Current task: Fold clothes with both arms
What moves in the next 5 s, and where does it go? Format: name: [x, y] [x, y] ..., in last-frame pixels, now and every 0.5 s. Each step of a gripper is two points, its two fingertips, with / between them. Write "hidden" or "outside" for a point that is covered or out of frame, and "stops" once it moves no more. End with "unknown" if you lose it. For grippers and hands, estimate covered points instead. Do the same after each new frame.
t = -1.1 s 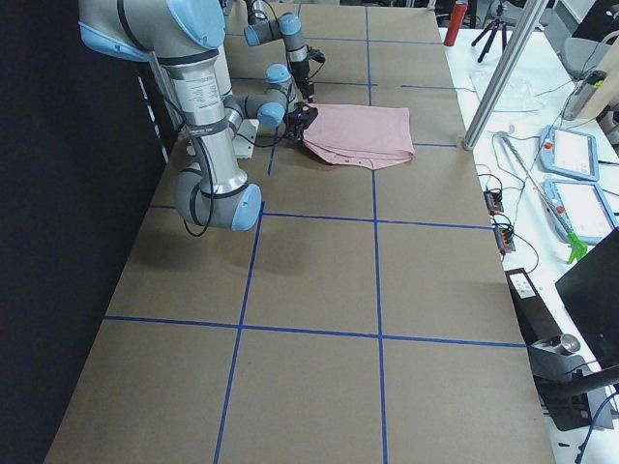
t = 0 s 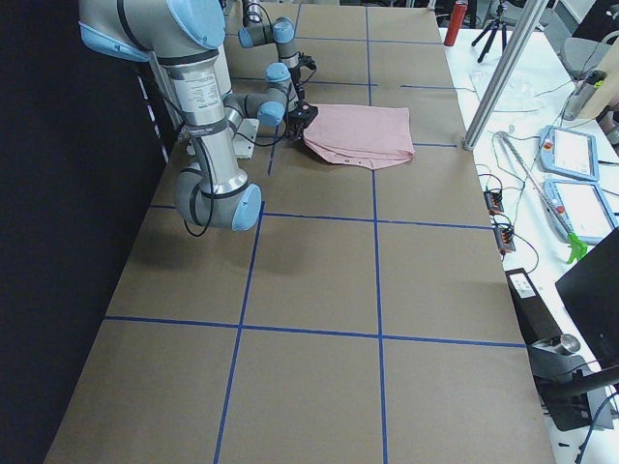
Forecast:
pink shirt: [360, 135] [360, 135] [354, 135] [345, 134] [347, 136] [354, 139] [361, 142] [367, 143] stops
robot's left gripper: [295, 104]/[300, 108] [295, 105]/[299, 109] [296, 105]/[296, 105] [291, 88]/[291, 88] [313, 81]/[314, 81] [353, 91]/[353, 91] [372, 94]/[372, 94] [378, 99]/[378, 99] [395, 101]/[398, 105] [396, 86]/[401, 92] [392, 52]/[394, 57]
robot's right gripper: [302, 140]/[302, 141] [303, 140]/[302, 141] [303, 140]/[302, 141] [294, 135]/[294, 136] [325, 124]/[324, 125] [368, 131]/[367, 131] [380, 137]/[379, 137] [386, 143]/[385, 143] [412, 153]/[406, 162] [425, 147]/[416, 165] [403, 147]/[394, 168]

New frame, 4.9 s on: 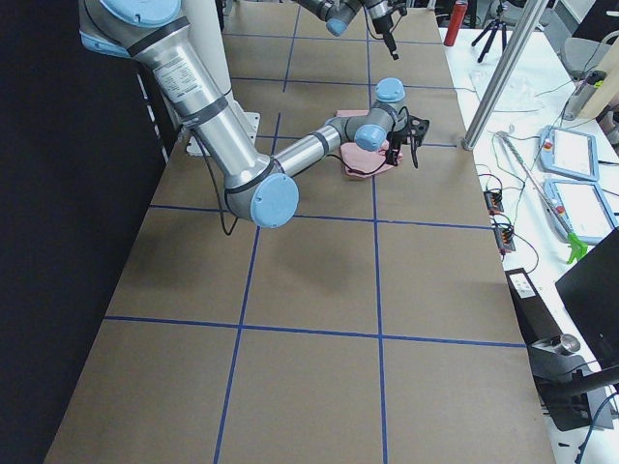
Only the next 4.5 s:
robot's left gripper: [393, 58]/[396, 63] [392, 13]/[389, 20] outside outside outside outside outside outside stops
robot's right gripper: [405, 145]/[396, 165] [399, 190]/[395, 214] [387, 259]/[390, 289] [367, 280]/[371, 313] [367, 270]/[370, 302] [367, 266]/[371, 299] [365, 271]/[368, 304] [364, 276]/[367, 308] stops

